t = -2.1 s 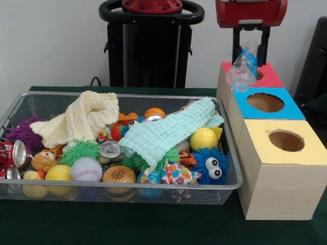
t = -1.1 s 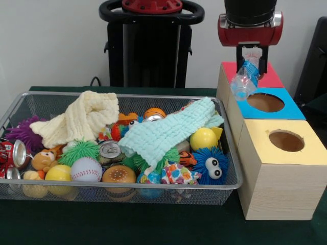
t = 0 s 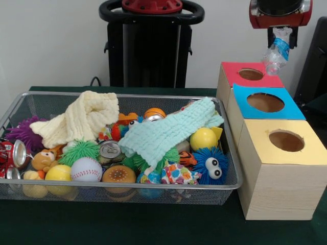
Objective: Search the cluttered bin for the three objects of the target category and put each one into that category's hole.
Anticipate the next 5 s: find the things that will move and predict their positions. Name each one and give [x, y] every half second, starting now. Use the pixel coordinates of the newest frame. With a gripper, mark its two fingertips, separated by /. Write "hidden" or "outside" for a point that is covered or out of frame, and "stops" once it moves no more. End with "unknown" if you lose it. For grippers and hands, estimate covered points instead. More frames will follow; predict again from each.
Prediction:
clear plastic bottle with blue label: [277, 52] [268, 63] [261, 76] [263, 80] [265, 83] [268, 95] [275, 95] [274, 99] [270, 103] [264, 106] [261, 107]
gripper: [284, 47]/[272, 48] [275, 58]/[264, 59] [268, 69]/[257, 69] [270, 73]/[260, 72] [273, 77]/[262, 76] [275, 92]/[264, 91] [282, 91]/[271, 91] [281, 97]/[270, 97] [275, 105]/[264, 105] [267, 110]/[256, 109] [265, 111]/[254, 110]

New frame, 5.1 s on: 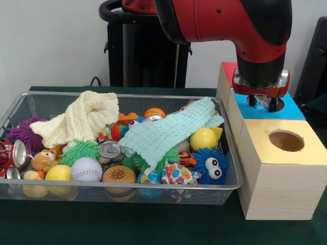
gripper: [264, 111]/[254, 110] [264, 111]/[254, 110] [265, 110]/[254, 109] [266, 109]/[255, 108] [267, 109]/[253, 108] [269, 105]/[249, 103] [262, 103]/[250, 102] [248, 101]/[248, 101] [223, 98]/[223, 98] [213, 103]/[213, 103] [199, 117]/[199, 117]

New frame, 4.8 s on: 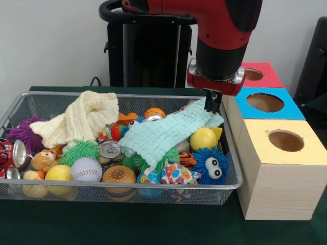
mint green cloth: [169, 131] [169, 131] [165, 133] [156, 136] [144, 139] [117, 142] [103, 142] [86, 137] [77, 139] [77, 141] [77, 141]
silver drink can: [153, 124] [153, 124] [149, 125] [139, 126] [120, 129] [97, 128] hidden hidden [105, 124] stops
gripper: [208, 111]/[208, 111] [183, 125]/[183, 125] [173, 128]/[169, 127] [177, 132]/[160, 127] [157, 135]/[140, 130] [125, 141]/[108, 134] [104, 142]/[86, 134] [84, 134]/[65, 125] [76, 125]/[57, 115] [94, 117]/[74, 107] [127, 112]/[108, 104]

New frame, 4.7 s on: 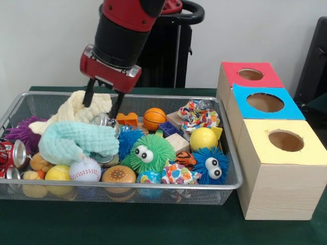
multicoloured patterned cloth: [198, 116] [198, 116] [198, 116] [198, 116] [198, 116] [198, 116] [198, 117] [198, 118] [198, 119] [192, 118] [186, 119]
crushed clear plastic bottle: [198, 115] [198, 115] [198, 115] [198, 115] [198, 115] [198, 115] [198, 115] [197, 120] [196, 121] [194, 121] [190, 121]
gripper: [108, 114]/[89, 106] [136, 111]/[117, 104] [158, 109]/[140, 103] [175, 109]/[158, 103] [185, 108]/[167, 103] [191, 105]/[174, 100] [195, 114]/[179, 110] [195, 128]/[179, 124] [196, 128]/[180, 124] [190, 127]/[190, 127] [184, 128]/[184, 128]

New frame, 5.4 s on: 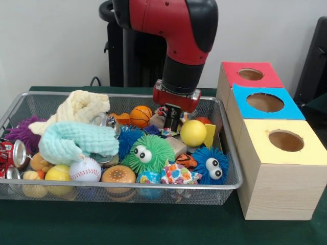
mint green cloth: [77, 141] [76, 141] [66, 144] stops
multicoloured patterned cloth: [174, 121] [134, 127] [111, 135] [112, 135] [114, 139] [116, 140] stops
silver drink can: [105, 124] [101, 124] [92, 124] [95, 127] [97, 127] stops
yellow ball: [193, 133] [193, 141] stops
gripper: [165, 129]/[165, 129] [132, 136]/[132, 136] [96, 134]/[96, 134] [95, 135]/[95, 135] [111, 139]/[92, 134] [116, 137]/[97, 132] [136, 124]/[116, 119] [156, 119]/[137, 114] [167, 116]/[149, 112] [173, 113]/[156, 109] [181, 109]/[164, 105]

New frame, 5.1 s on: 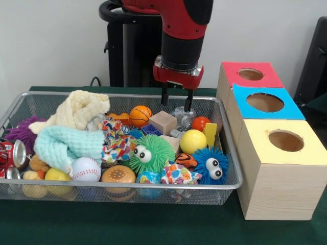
gripper: [181, 109]/[165, 105] [183, 110]/[167, 106] [187, 113]/[172, 110] [185, 117]/[170, 114] [180, 122]/[171, 120] [175, 122]/[174, 122] [179, 115]/[179, 115] [185, 94]/[185, 94] [185, 92]/[185, 92] [190, 99]/[178, 96] [191, 107]/[174, 103]

